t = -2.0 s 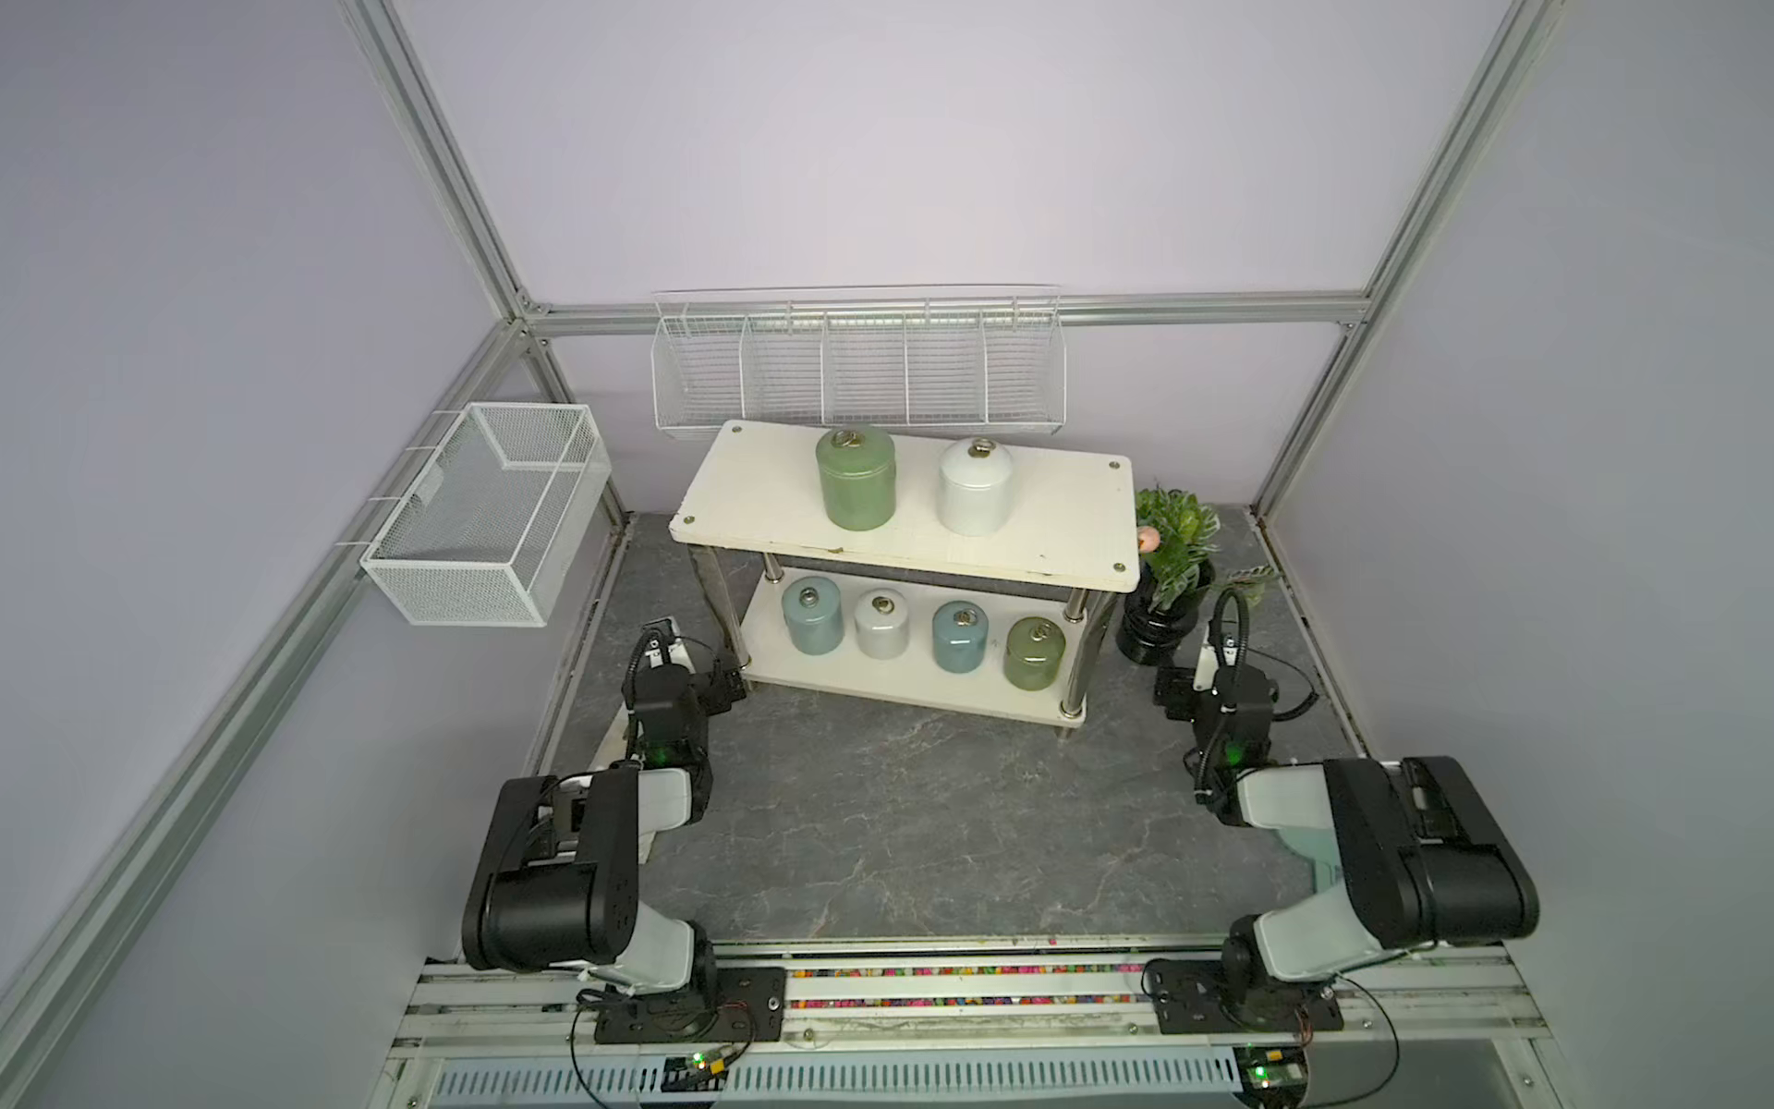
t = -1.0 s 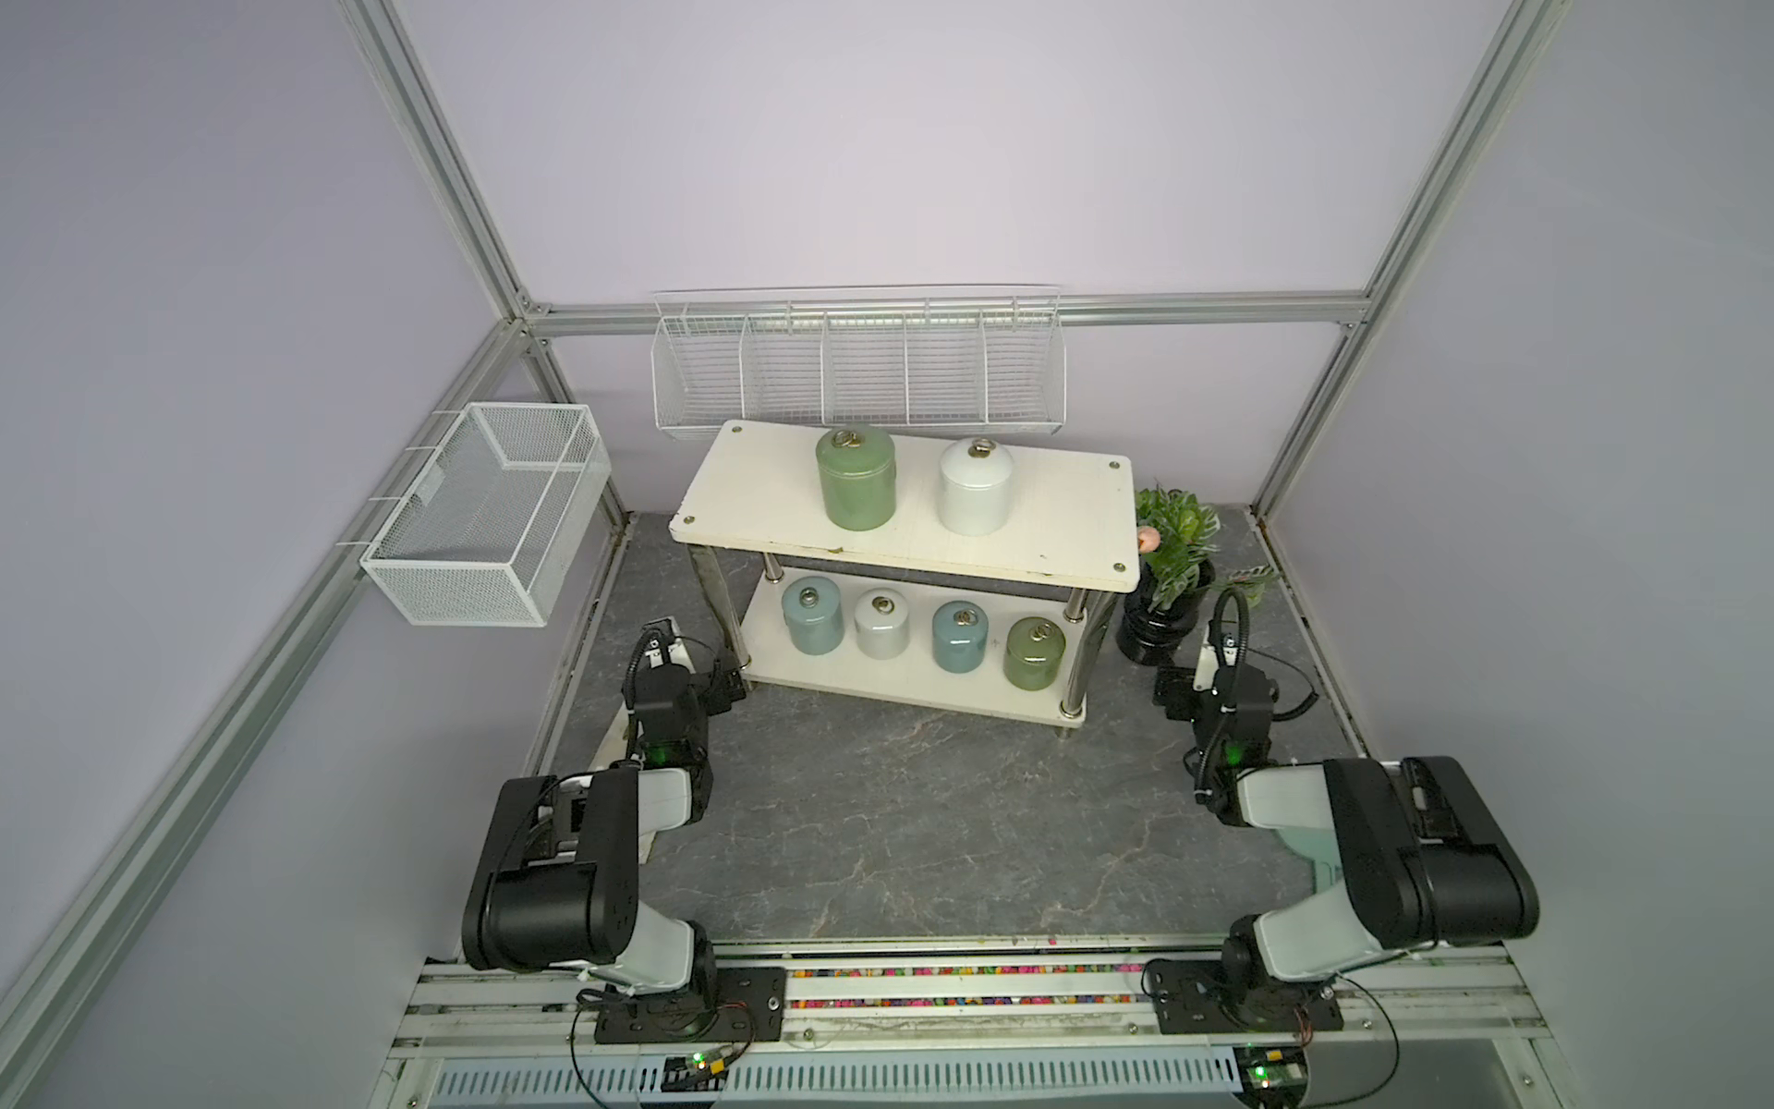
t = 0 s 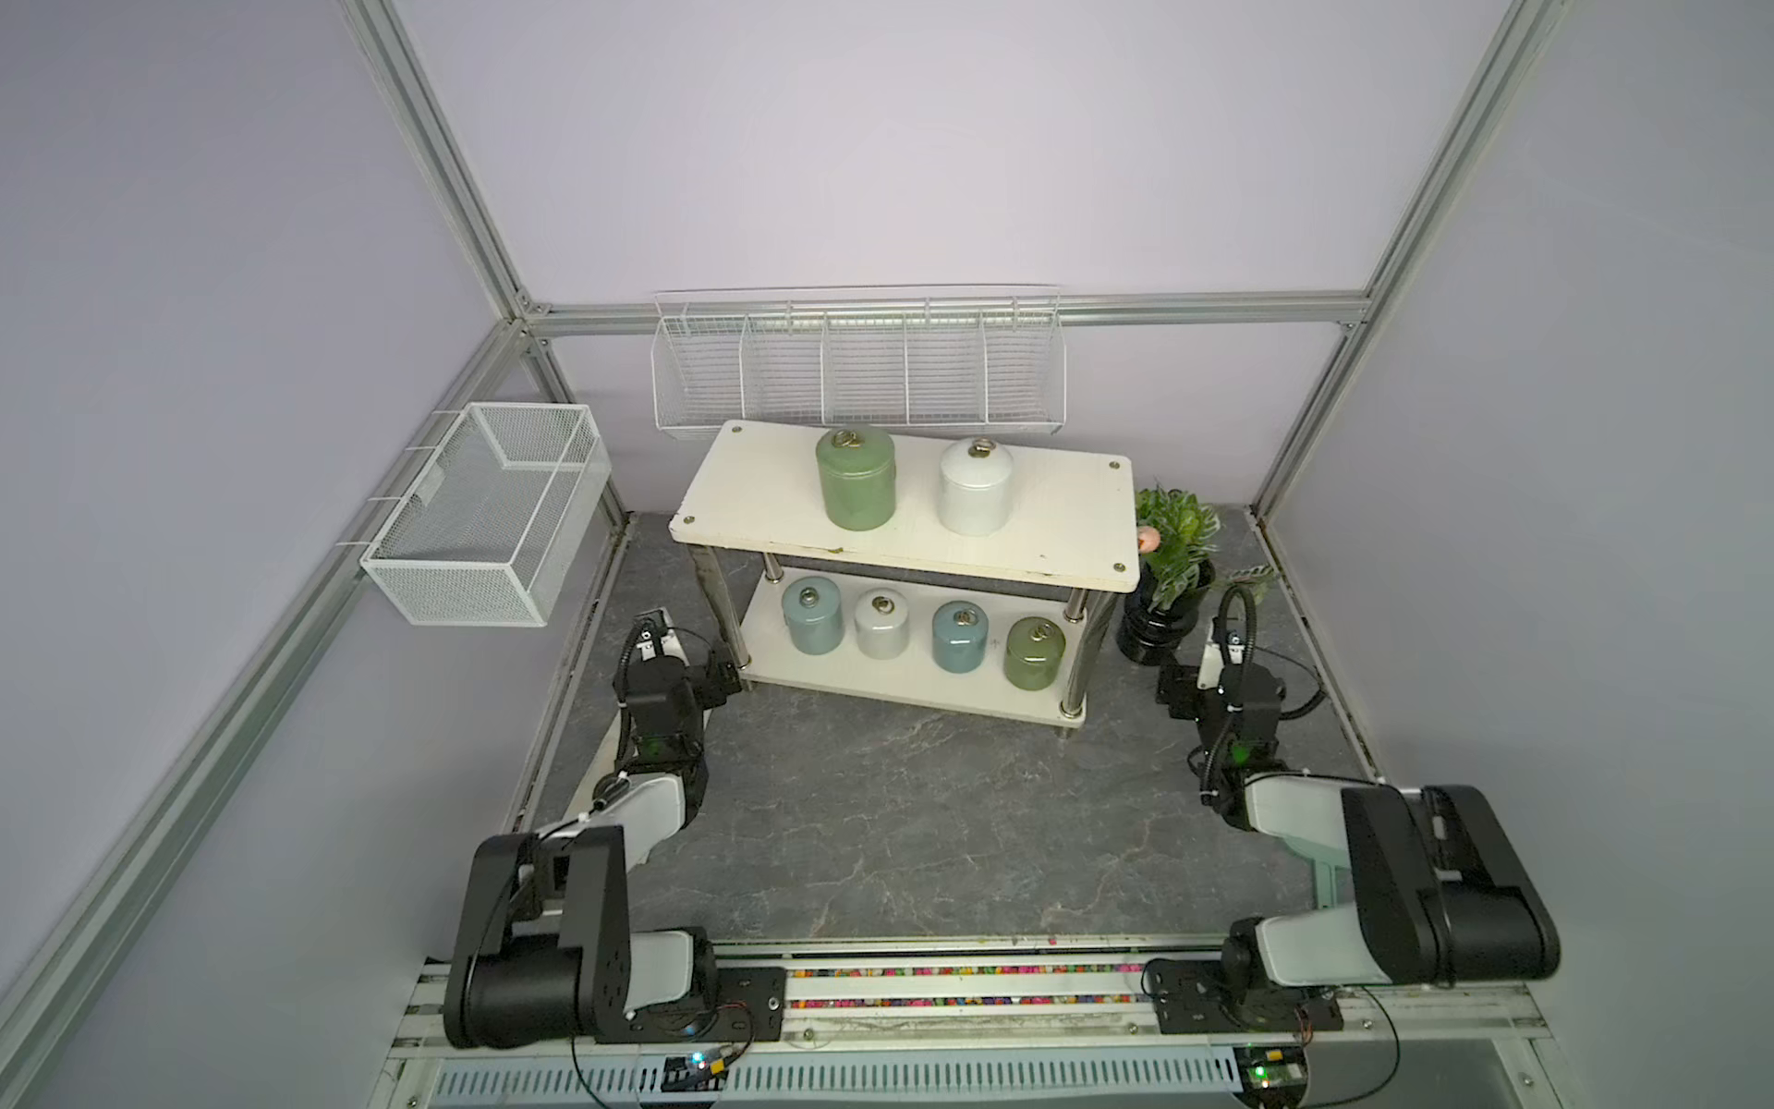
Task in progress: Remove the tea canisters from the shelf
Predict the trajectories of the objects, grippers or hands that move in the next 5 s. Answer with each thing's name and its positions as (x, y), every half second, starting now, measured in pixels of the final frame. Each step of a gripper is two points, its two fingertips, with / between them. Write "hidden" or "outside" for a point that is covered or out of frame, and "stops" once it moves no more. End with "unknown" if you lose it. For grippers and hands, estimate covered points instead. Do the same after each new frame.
robot's left gripper: (646, 661)/(716, 642) (605, 681)/(674, 638) (626, 673)/(697, 627) (612, 670)/(687, 622) (624, 657)/(702, 614) (652, 625)/(728, 596) (669, 617)/(743, 593) stops
robot's right gripper: (1174, 652)/(1236, 658) (1203, 644)/(1272, 664) (1130, 704)/(1199, 709) (1063, 724)/(1130, 701) (983, 727)/(1043, 672) (971, 580)/(1051, 536) (970, 540)/(1042, 498) (958, 533)/(1024, 496) (944, 522)/(1007, 489) (935, 506)/(998, 476) (928, 487)/(993, 460)

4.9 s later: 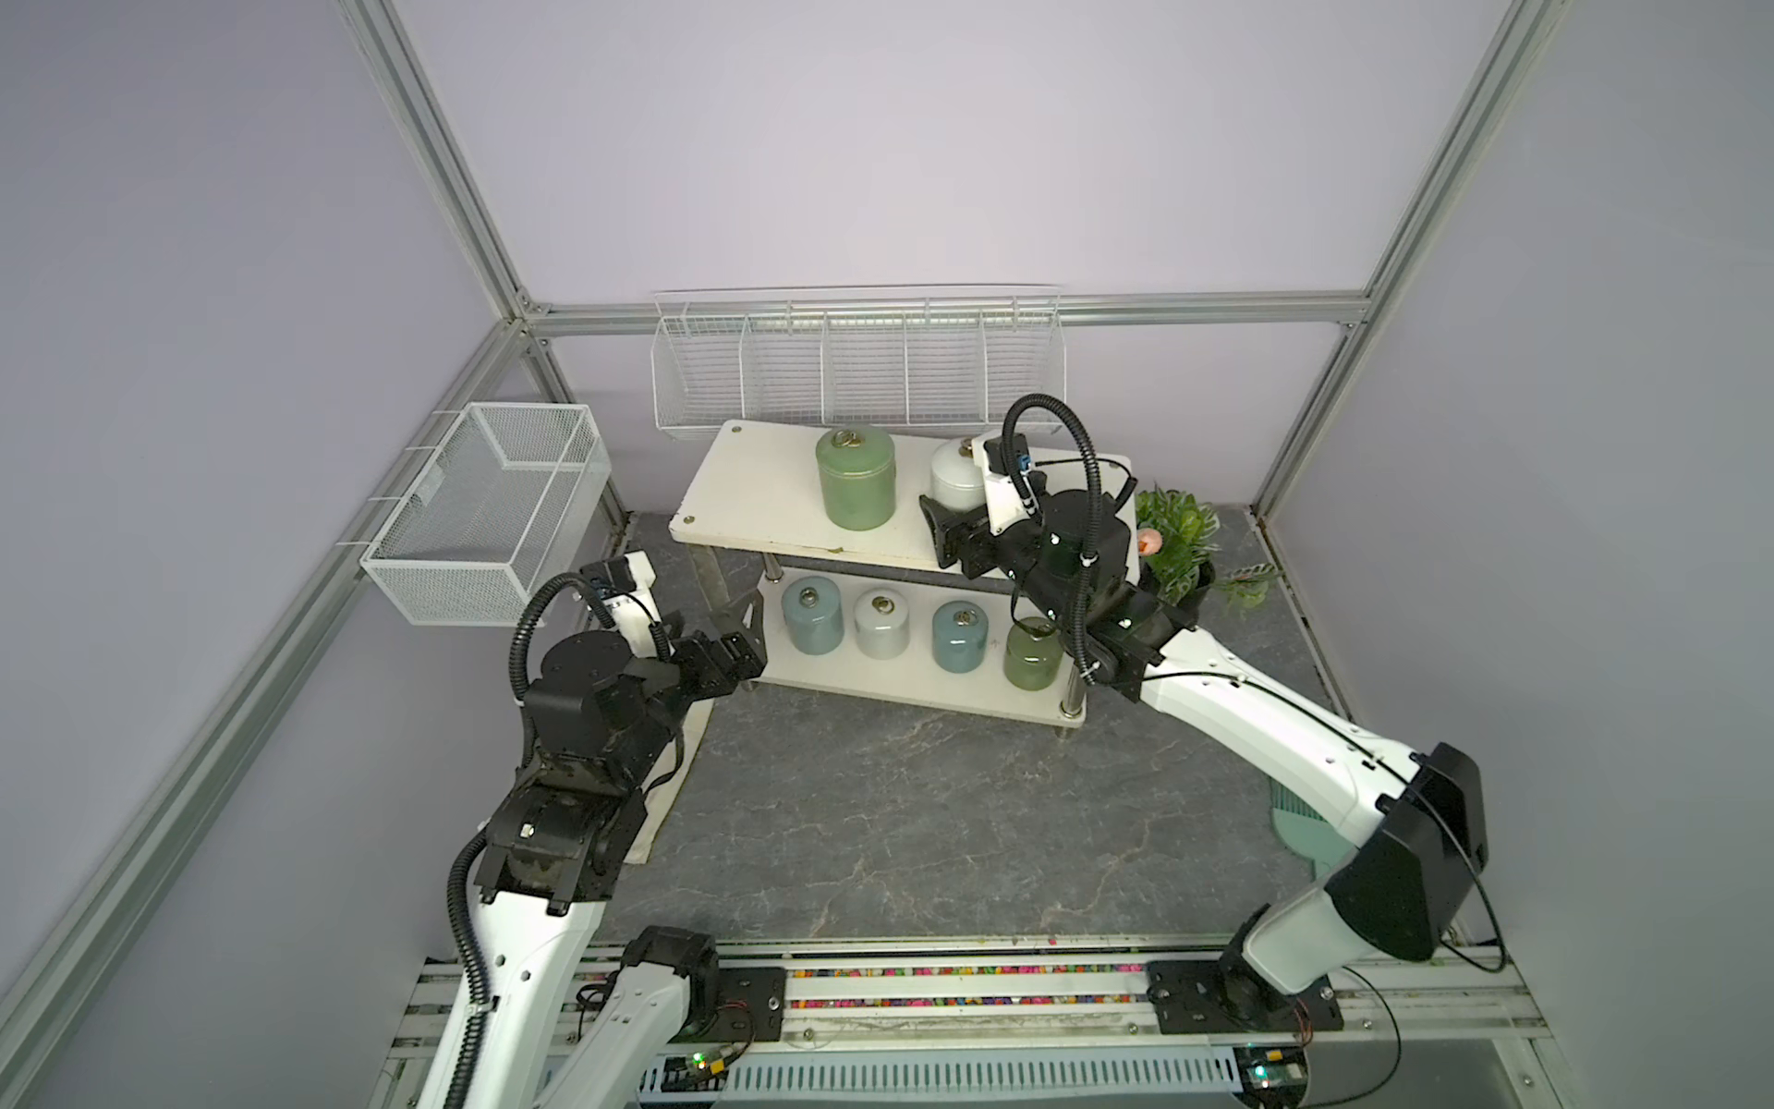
large white tea canister: (965, 485) (965, 482) (966, 481) (971, 486) (972, 503) (979, 521) (967, 599) (973, 685) (959, 740) (947, 764) (942, 769)
robot's left gripper: (681, 614)/(756, 595) (683, 614)/(757, 595) (683, 614)/(757, 595) (683, 614)/(758, 594) (686, 614)/(761, 594) (684, 614)/(759, 593) (688, 615)/(763, 594) (716, 615)/(792, 601) (721, 614)/(798, 604) (731, 614)/(810, 607) (717, 617)/(799, 610)
robot's right gripper: (928, 492)/(992, 464) (926, 476)/(998, 450) (934, 474)/(992, 453) (935, 482)/(992, 457) (936, 510)/(990, 476) (938, 533)/(987, 492) (927, 621)/(965, 571) (935, 706)/(968, 663) (932, 768)/(962, 731) (919, 783)/(952, 747) (911, 781)/(946, 745)

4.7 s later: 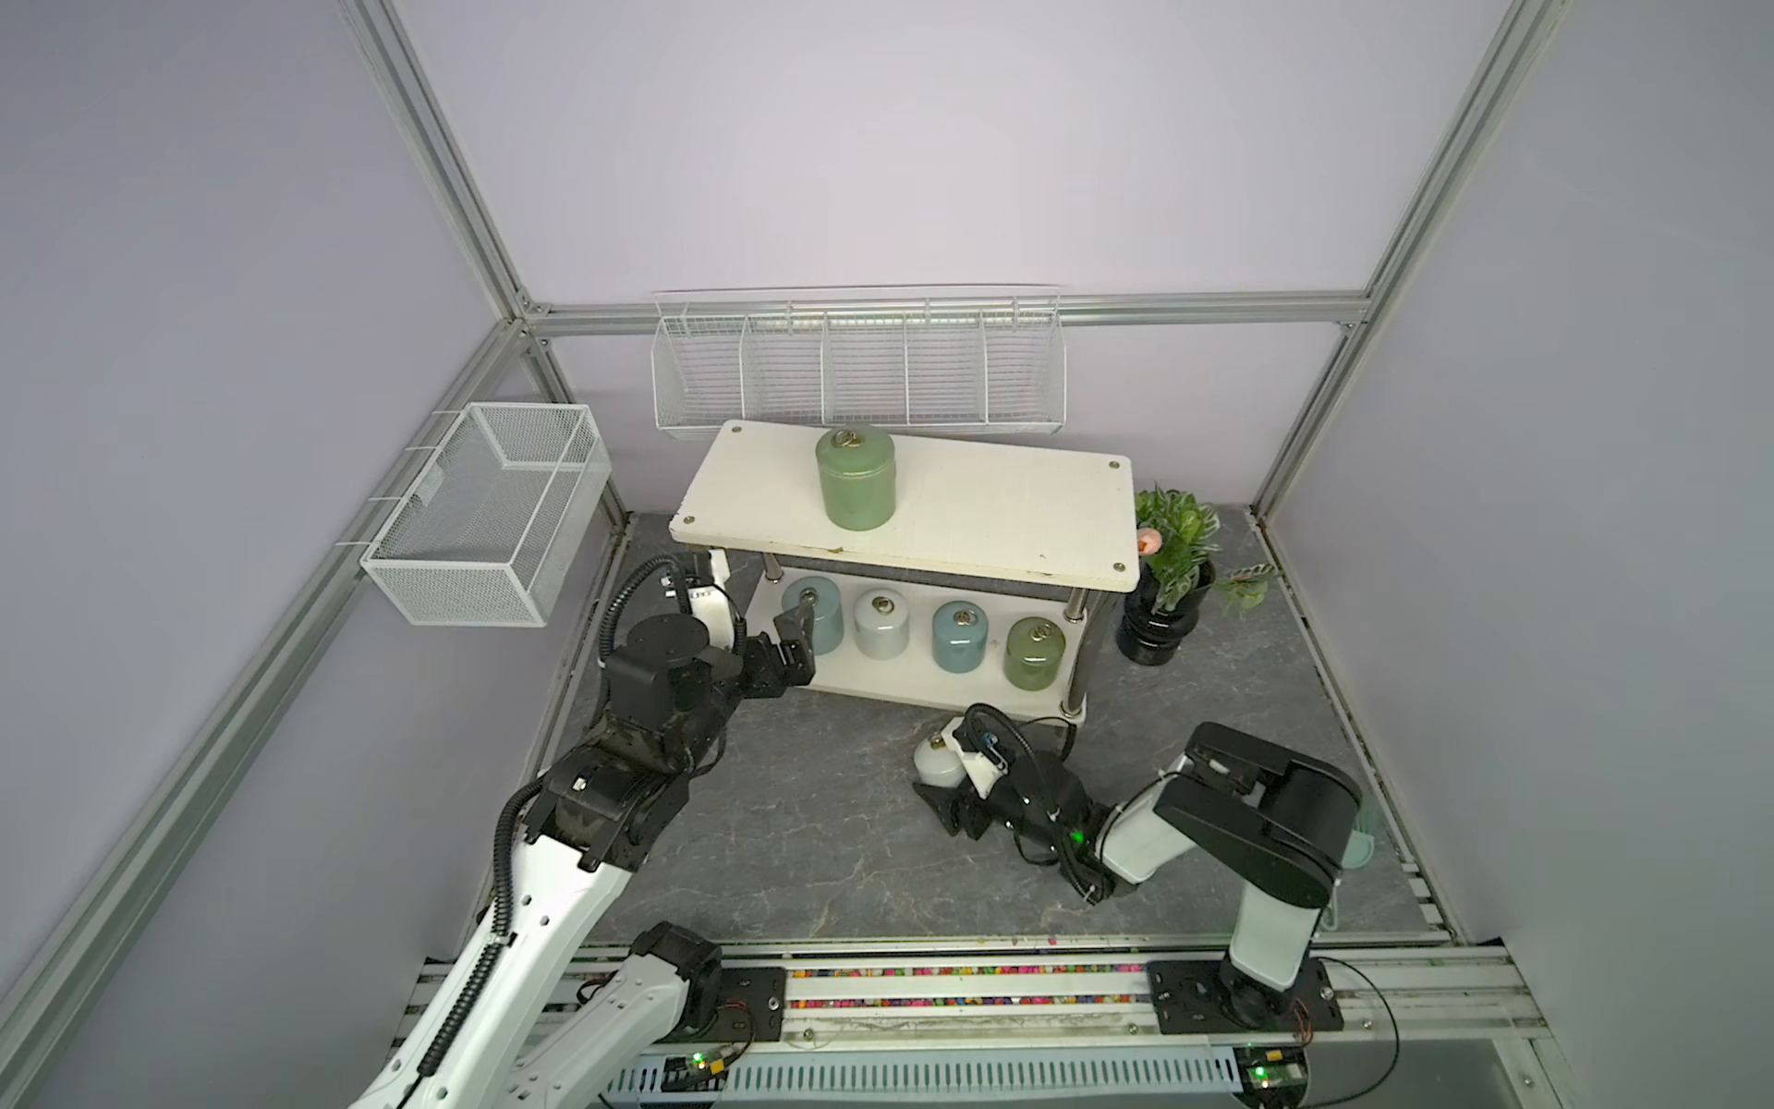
robot's left gripper: (728, 615)/(807, 608) (719, 620)/(800, 613) (717, 621)/(799, 616) (716, 623)/(798, 619) (718, 622)/(801, 620) (722, 616)/(804, 614) (767, 553)/(848, 571) (801, 513)/(878, 545) (821, 497)/(895, 531) (825, 471)/(900, 500) (823, 460)/(900, 482)
robot's right gripper: (912, 779)/(946, 742) (909, 788)/(948, 749) (910, 805)/(950, 764) (917, 792)/(960, 749) (923, 784)/(969, 735) (971, 726)/(1027, 672) (988, 670)/(1055, 623) (983, 661)/(1052, 617) (979, 634)/(1052, 589) (968, 635)/(1039, 589) (963, 637)/(1034, 589)

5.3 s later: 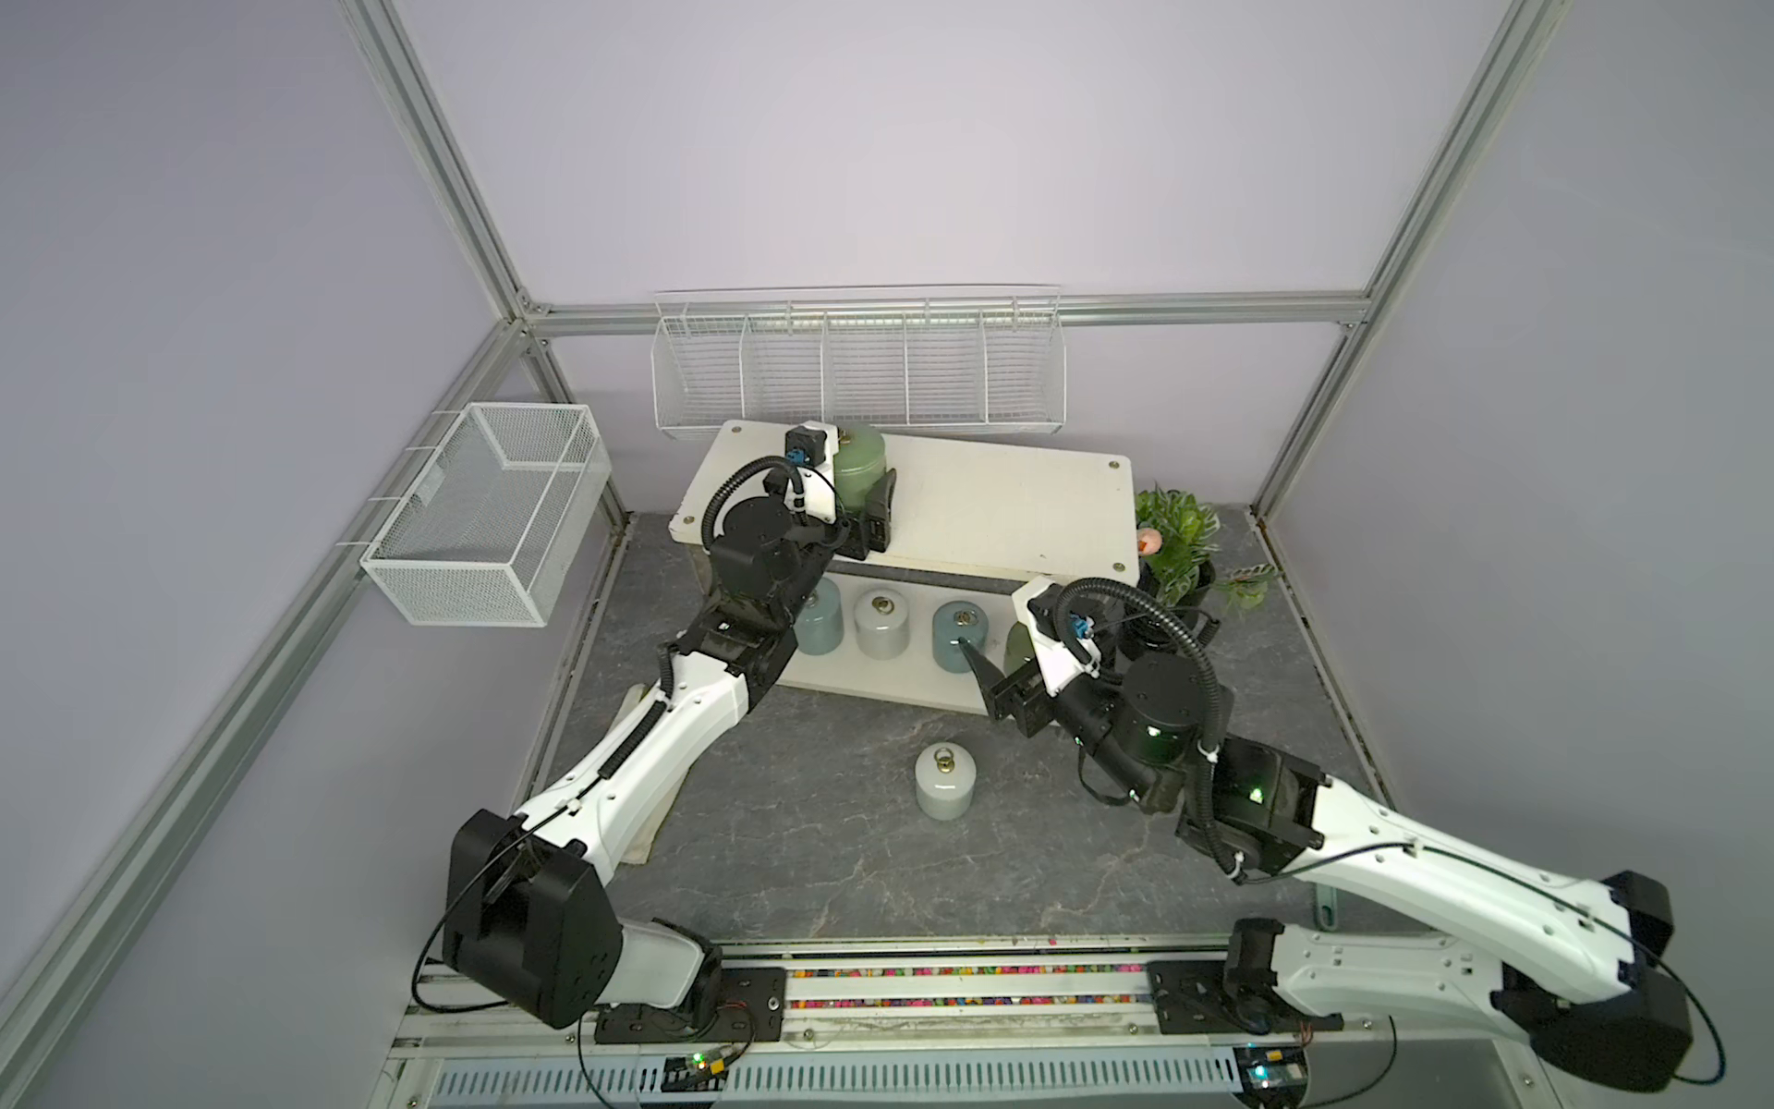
large green tea canister: (848, 474) (845, 471) (836, 493) (823, 520) (805, 553) (807, 614) (815, 681) (820, 729) (821, 753) (832, 760) (849, 758)
robot's left gripper: (823, 457)/(892, 474) (823, 457)/(888, 473) (813, 474)/(879, 494) (797, 494)/(866, 517) (777, 523)/(847, 548) (784, 598)/(852, 625) (793, 673)/(856, 694) (800, 717)/(858, 732) (797, 748)/(854, 761) (806, 753)/(862, 768) (831, 752)/(885, 769)
robot's right gripper: (964, 637)/(1034, 589) (964, 637)/(1034, 590) (952, 639)/(1021, 592) (958, 632)/(1027, 587) (959, 631)/(1028, 587) (961, 638)/(1029, 594) (956, 653)/(1021, 608) (939, 670)/(1001, 622) (927, 671)/(989, 620) (913, 673)/(974, 620) (913, 673)/(974, 620)

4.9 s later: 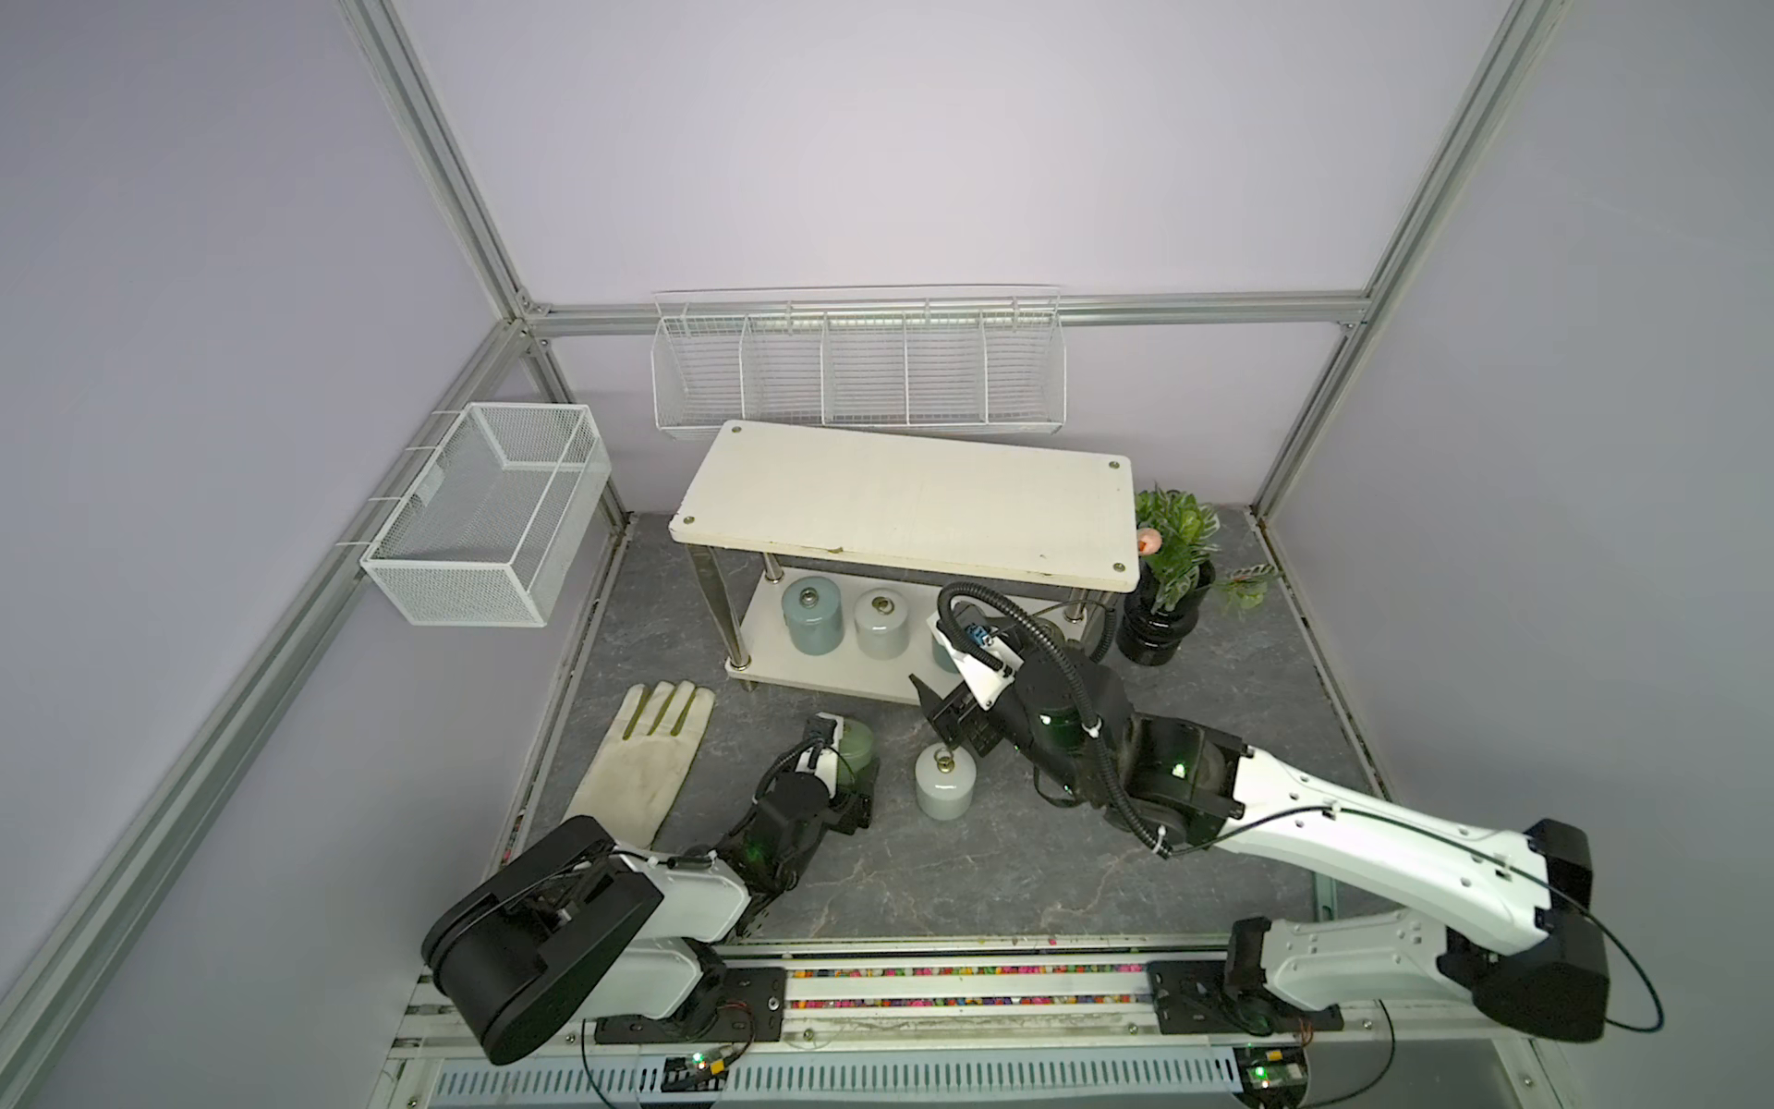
robot's left gripper: (820, 749)/(874, 764) (836, 759)/(890, 776) (841, 755)/(897, 770) (846, 776)/(903, 791) (840, 789)/(906, 809) (822, 781)/(890, 801) (830, 718)/(908, 732) (761, 682)/(837, 672) (761, 665)/(831, 650) (775, 668)/(843, 658) (775, 653)/(841, 642)
robot's right gripper: (912, 672)/(973, 619) (912, 678)/(972, 626) (920, 673)/(983, 621) (916, 673)/(978, 621) (916, 673)/(978, 621) (919, 679)/(980, 626) (913, 733)/(963, 672) (925, 765)/(971, 707) (931, 764)/(979, 707) stops

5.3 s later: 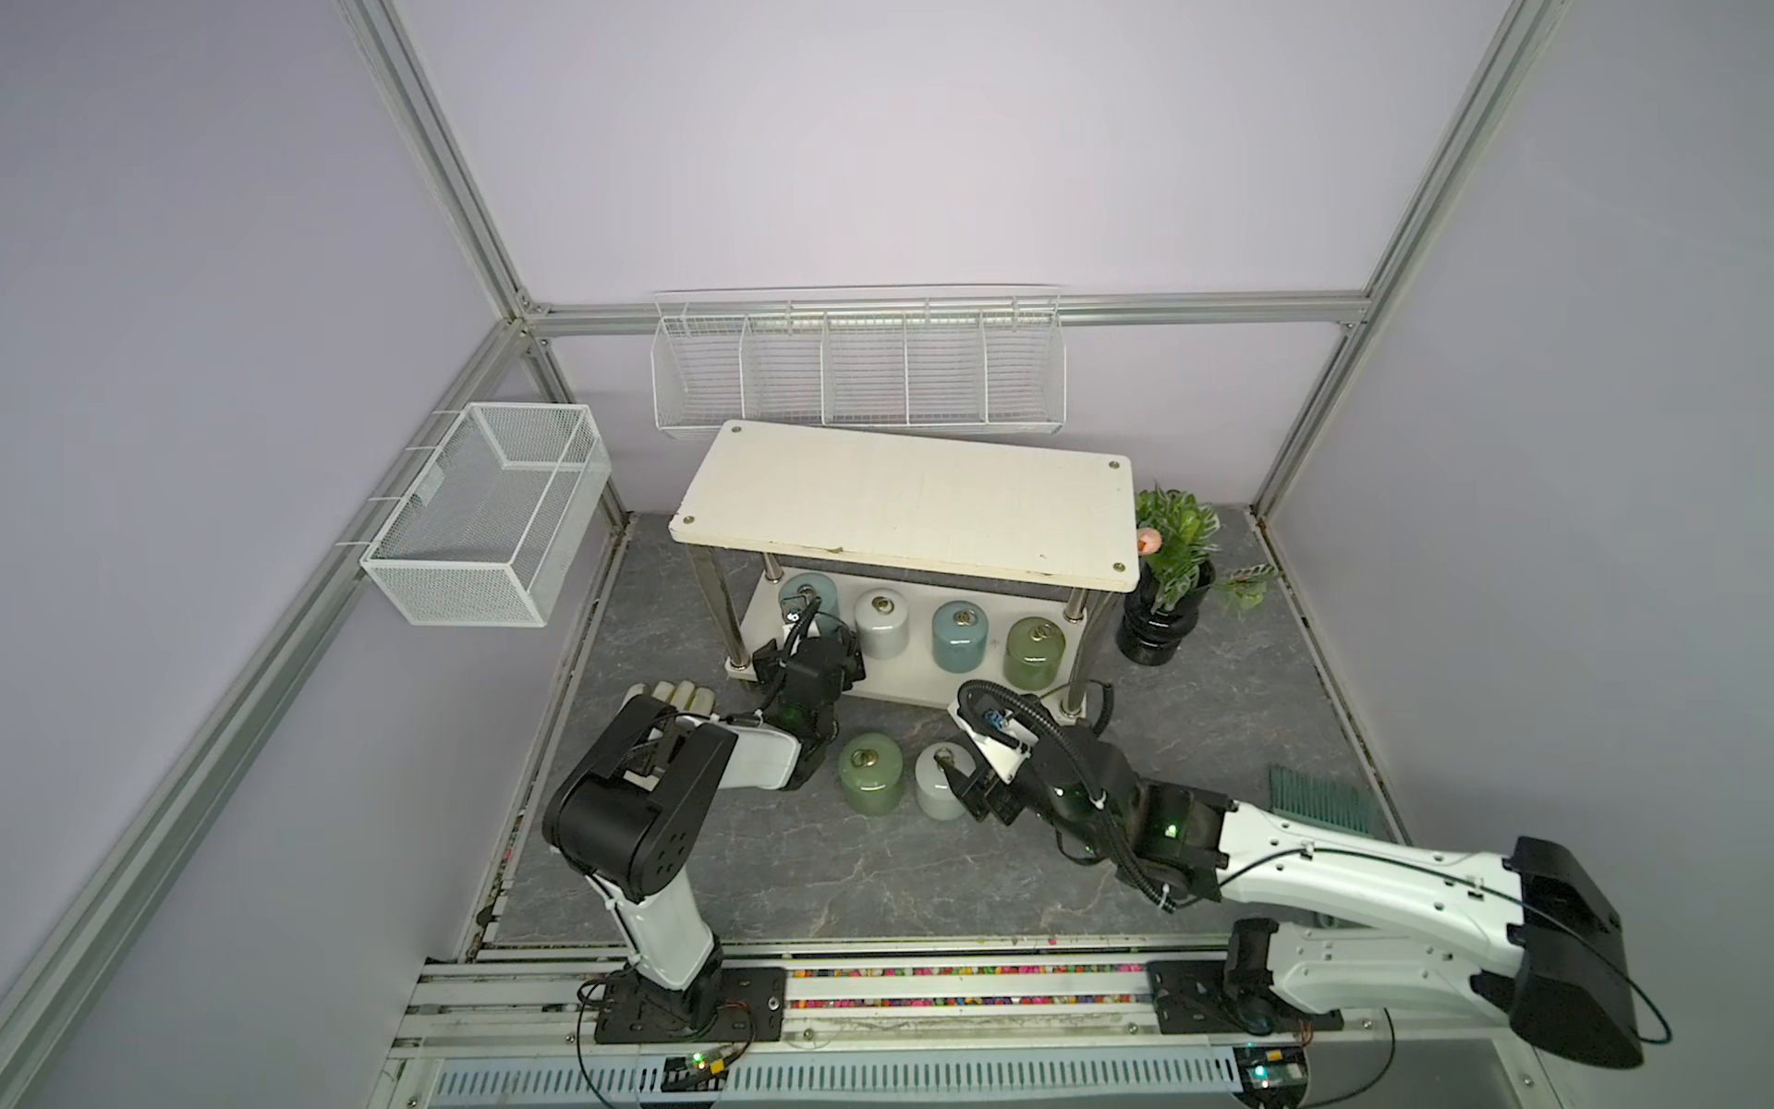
blue tea canister: (809, 610) (807, 607) (806, 607) (804, 612) (803, 630) (801, 641) (806, 643) (807, 637) (800, 655) (792, 681) (776, 704)
robot's left gripper: (777, 642)/(842, 631) (776, 638)/(839, 624) (783, 630)/(840, 616) (785, 633)/(837, 619) (787, 654)/(840, 641) (779, 668)/(834, 658) (782, 666)/(838, 659) (783, 657)/(839, 651) (776, 649)/(833, 641) (763, 687)/(821, 677) (746, 740)/(803, 724)

